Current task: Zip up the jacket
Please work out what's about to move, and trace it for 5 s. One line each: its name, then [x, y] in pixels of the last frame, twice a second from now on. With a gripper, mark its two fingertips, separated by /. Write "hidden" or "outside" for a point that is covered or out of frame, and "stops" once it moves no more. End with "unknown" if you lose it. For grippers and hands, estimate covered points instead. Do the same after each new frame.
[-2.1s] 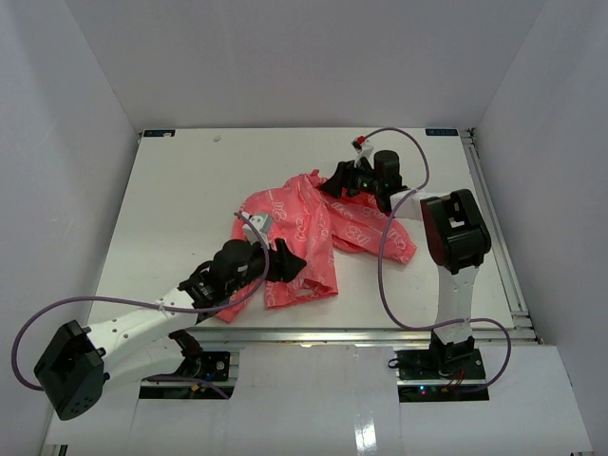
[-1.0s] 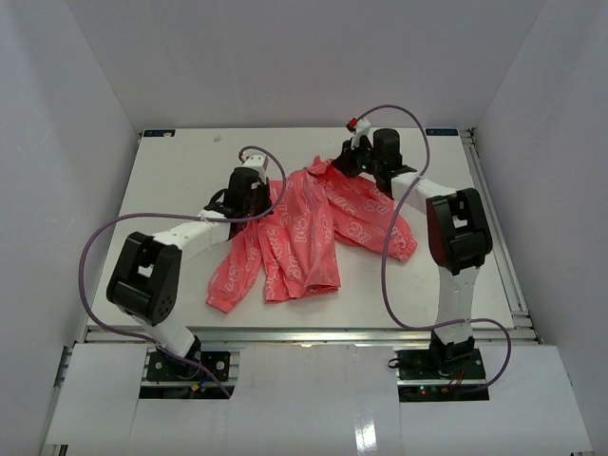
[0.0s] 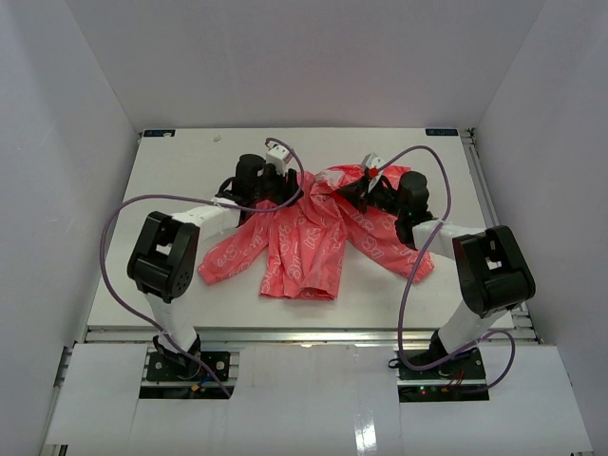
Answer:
pink patterned jacket: [319, 228] [318, 235] [318, 242] [318, 243] [315, 244] [310, 240] [300, 232] [294, 245] [293, 250] stops
robot's left gripper: [289, 186]/[302, 193] [277, 201]/[277, 201] [271, 192]/[275, 193] [279, 193]/[293, 199] [281, 196]/[292, 202] [277, 187]/[277, 187] [262, 204]/[262, 204] [253, 220]/[253, 220] [252, 218]/[267, 224] [292, 241]/[301, 249] [294, 237]/[304, 243]
robot's right gripper: [336, 190]/[336, 190] [343, 197]/[343, 197] [351, 211]/[351, 211] [347, 211]/[348, 211] [344, 208]/[344, 208] [338, 182]/[338, 182] [345, 203]/[345, 203] [343, 239]/[343, 239] [341, 243]/[341, 243] stops

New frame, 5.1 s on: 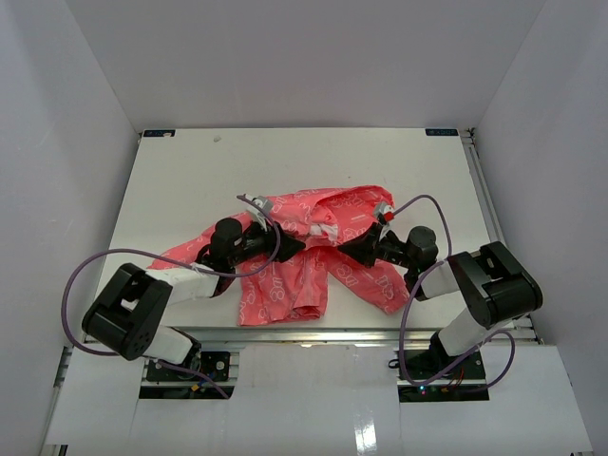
robot's left gripper: [295, 237]/[305, 244] [304, 236]/[305, 237] [302, 236]/[302, 236] [298, 236]/[298, 236] [296, 243]/[296, 243] [296, 237]/[303, 242] [282, 254]/[292, 258] [273, 263]/[285, 265] [264, 260]/[277, 261] stops
robot's right gripper: [337, 246]/[337, 246] [337, 249]/[337, 249] [340, 234]/[340, 234] [340, 223]/[340, 223] [345, 199]/[345, 199] [344, 211]/[352, 204] [337, 212]/[346, 205] [314, 226]/[324, 217] [321, 193]/[332, 185] [302, 223]/[307, 211] [302, 235]/[308, 220]

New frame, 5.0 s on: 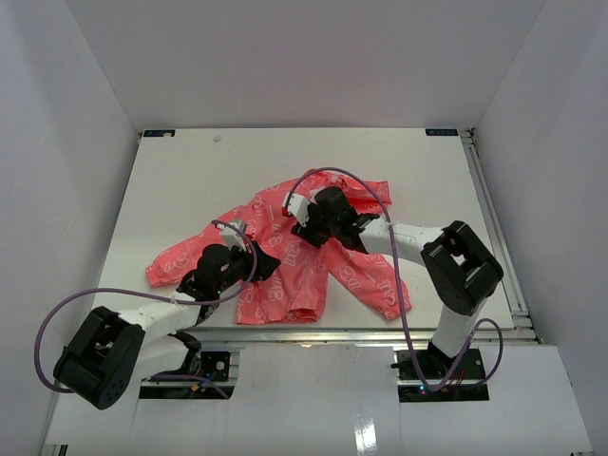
pink patterned jacket: [290, 247] [293, 238] [295, 233] [295, 233] [295, 233] [295, 232] [297, 232] [296, 234] [287, 246] stops
robot's left gripper: [267, 259]/[279, 260] [267, 260]/[279, 261] [266, 259]/[278, 260] [268, 260]/[280, 261] [268, 259]/[280, 260] [268, 258]/[280, 259] [281, 254]/[291, 256] [286, 267]/[296, 270] [255, 237]/[271, 237] [281, 238]/[295, 243] [292, 245]/[292, 245]
robot's right gripper: [303, 236]/[309, 222] [307, 217]/[313, 207] [314, 202]/[314, 202] [307, 207]/[314, 197] [306, 215]/[314, 204] [313, 207]/[314, 207] [309, 202]/[309, 202] [315, 221]/[322, 214] [299, 254]/[309, 246] [325, 224]/[339, 218] [324, 236]/[337, 229]

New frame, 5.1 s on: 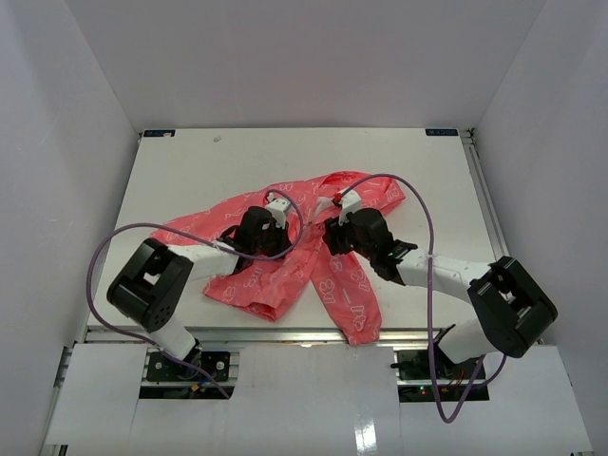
robot's right gripper: [323, 237]/[336, 230] [308, 233]/[317, 222] [301, 230]/[307, 219] [299, 234]/[305, 221] [298, 223]/[300, 217] [300, 217]/[300, 217] [303, 211]/[303, 211] [306, 191]/[313, 179] [305, 211]/[307, 204] [303, 211]/[303, 203] [302, 214]/[303, 208]

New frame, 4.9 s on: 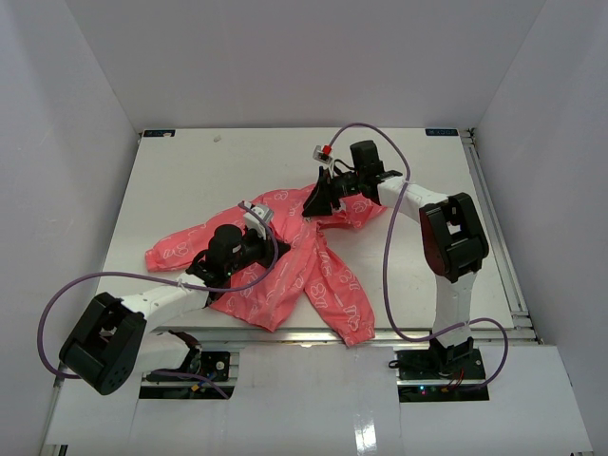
robot's right gripper: [302, 214]/[303, 207] [303, 217]/[303, 212] [299, 221]/[300, 214] [300, 227]/[301, 221] [305, 219]/[305, 219] [305, 221]/[306, 219] [302, 238]/[308, 226] [300, 234]/[306, 222] [298, 235]/[304, 222] [304, 229]/[304, 229] [304, 227]/[304, 227]

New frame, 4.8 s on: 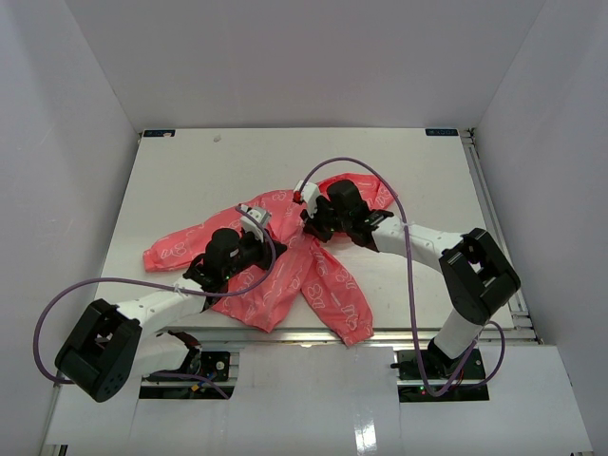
pink patterned jacket: [277, 255] [275, 255] [272, 255] [272, 253] [274, 250] [276, 247] [279, 247] [280, 246] [282, 245] [285, 241] [287, 237]
robot's left gripper: [286, 245]/[286, 245] [283, 246]/[283, 246] [282, 243]/[282, 243] [281, 242]/[281, 242] [274, 235]/[274, 235] [271, 228]/[271, 228] [268, 221]/[282, 225] [274, 234]/[288, 238] [282, 244]/[282, 244] [277, 232]/[281, 233] [266, 209]/[294, 215]
robot's right gripper: [305, 229]/[305, 229] [304, 214]/[304, 214] [304, 206]/[304, 206] [323, 192]/[323, 192] [317, 177]/[317, 177] [318, 168]/[318, 168] [314, 200]/[314, 200] [326, 187]/[326, 187] [331, 175]/[331, 175] [332, 168]/[334, 167] [333, 160]/[356, 147]

